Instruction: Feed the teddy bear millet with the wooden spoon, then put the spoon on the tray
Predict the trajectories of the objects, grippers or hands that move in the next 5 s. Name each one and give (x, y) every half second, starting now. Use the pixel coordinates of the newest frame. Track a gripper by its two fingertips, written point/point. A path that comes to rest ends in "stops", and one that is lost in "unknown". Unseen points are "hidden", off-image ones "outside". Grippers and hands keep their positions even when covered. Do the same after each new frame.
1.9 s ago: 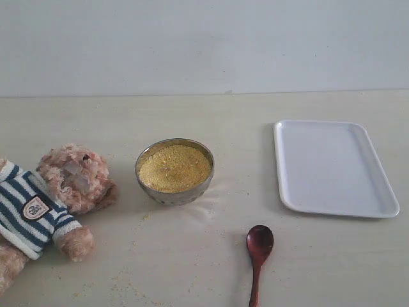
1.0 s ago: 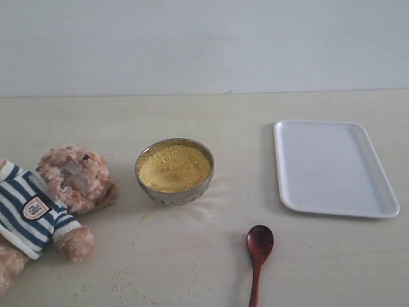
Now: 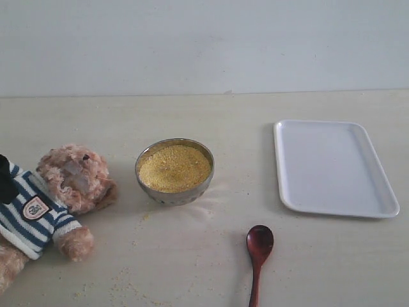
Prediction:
teddy bear in striped sweater: (43, 210) (46, 208) (46, 191) (54, 139) (57, 129) (60, 119) (61, 113) stops
dark red wooden spoon: (258, 263) (258, 263) (258, 263) (258, 263) (258, 263) (258, 263) (258, 263) (258, 263) (260, 263) (261, 262) (274, 243)
robot's left gripper: outside/(15, 197) (6, 203)/(48, 218) (27, 203)/(55, 199) (39, 151)/(64, 138) (70, 136)/(82, 111) (65, 130)/(77, 104) (66, 126)/(79, 105) stops
robot's right gripper: outside outside outside outside outside outside outside (296, 226)/(297, 225) outside/(290, 295) outside outside/(302, 306)

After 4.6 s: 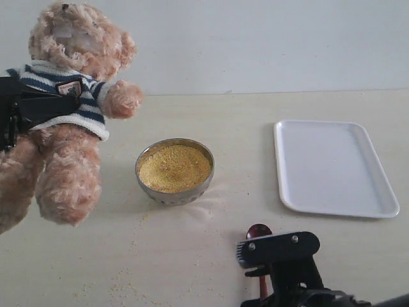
teddy bear in striped sweater: (61, 114) (61, 114) (61, 114) (61, 114) (60, 121) (19, 122) (25, 129) (27, 132) stops
dark red wooden spoon: (261, 262) (277, 238) (293, 214) (291, 125) (246, 72) (208, 136) (203, 155) hidden hidden hidden hidden
robot's left gripper: (66, 126)/(79, 105) (66, 126)/(79, 105) (66, 126)/(79, 105) (66, 126)/(79, 105) (58, 128)/(75, 111) outside/(23, 115) (5, 143)/(31, 127) stops
robot's right gripper: outside outside (296, 297)/(307, 293) (312, 158)/(321, 146) (292, 72)/(292, 58) (238, 122)/(235, 112) (220, 140)/(216, 130) (226, 150)/(222, 141) (229, 153)/(225, 144) (223, 159)/(220, 150) (226, 169)/(223, 160)

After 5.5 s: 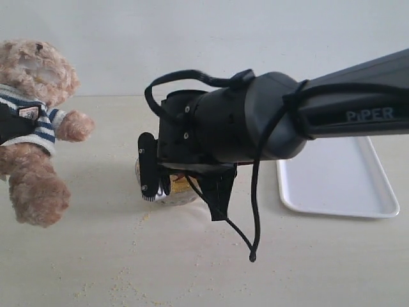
teddy bear in striped sweater: (28, 132) (38, 147) (49, 161) (52, 167) (55, 173) (58, 176) (59, 174) (59, 175) (63, 175) (60, 178) (60, 178)
dark red wooden spoon: (206, 168) (206, 156) (206, 145) (171, 127) (136, 110) (115, 99) hidden (155, 98) (203, 102) (221, 137) (206, 151)
robot's left gripper: (7, 142)/(34, 126) (7, 142)/(34, 126) (39, 173)/(58, 151) (63, 193)/(80, 168) (64, 189)/(80, 162) (64, 189)/(80, 162) (66, 185)/(81, 159) (65, 184)/(81, 160) (65, 183)/(82, 161) (57, 187)/(76, 165) (57, 187)/(76, 165)
robot's right gripper: (221, 171)/(220, 161) (218, 180)/(220, 170) (227, 159)/(231, 149) (162, 97)/(168, 88) (140, 105)/(142, 93) (131, 96)/(130, 84) (137, 94)/(137, 81) (180, 104)/(184, 92) (220, 113)/(224, 104) (238, 147)/(240, 138) (223, 156)/(223, 147)

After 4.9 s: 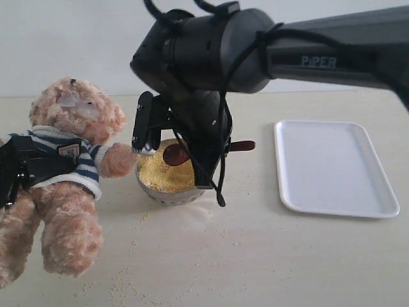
dark red wooden spoon: (205, 150) (208, 152) (201, 168) (199, 171) (196, 176) (194, 166) (209, 169) (205, 143) (201, 126) (203, 127) (217, 130)
robot's right gripper: (220, 156)/(221, 147) (222, 158)/(223, 149) (215, 175)/(216, 166) (212, 180)/(214, 171) (207, 186)/(210, 178) (205, 176)/(209, 168) (218, 179)/(223, 171) (215, 163)/(219, 155) (212, 138)/(216, 129) (214, 136)/(220, 127) (226, 141)/(232, 133)

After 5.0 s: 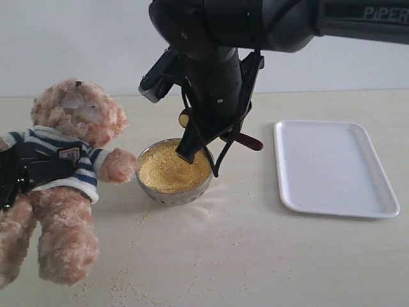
dark red wooden spoon: (217, 130) (211, 142) (180, 109) (150, 107) (119, 105) (121, 102) hidden hidden (208, 62) (209, 63) (213, 63)
robot's right gripper: (226, 141)/(232, 133) (222, 152)/(227, 144) (193, 122)/(201, 114) (120, 126)/(127, 117) (130, 115)/(133, 104) (140, 112)/(142, 101) (122, 105)/(122, 93) (141, 96)/(142, 85) (207, 84)/(213, 73) (226, 78)/(232, 68) (226, 78)/(232, 68)

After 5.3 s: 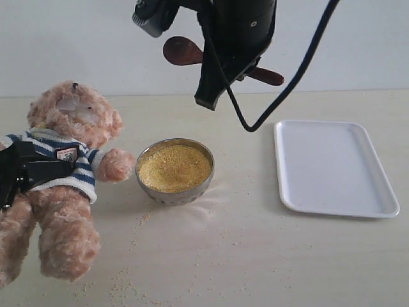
dark red wooden spoon: (217, 63) (218, 95) (237, 123) (237, 128) (227, 128) (220, 133) (216, 148) (212, 157) (209, 167) (202, 171) (197, 174)
robot's right gripper: (234, 77)/(239, 67) (242, 106)/(246, 96) (251, 135)/(254, 126) (251, 137)/(254, 128) (241, 135)/(243, 126) (236, 146)/(238, 137) (226, 150)/(227, 141) (224, 156)/(223, 146) (225, 171)/(225, 162) (222, 178)/(222, 168) (214, 181)/(214, 171)

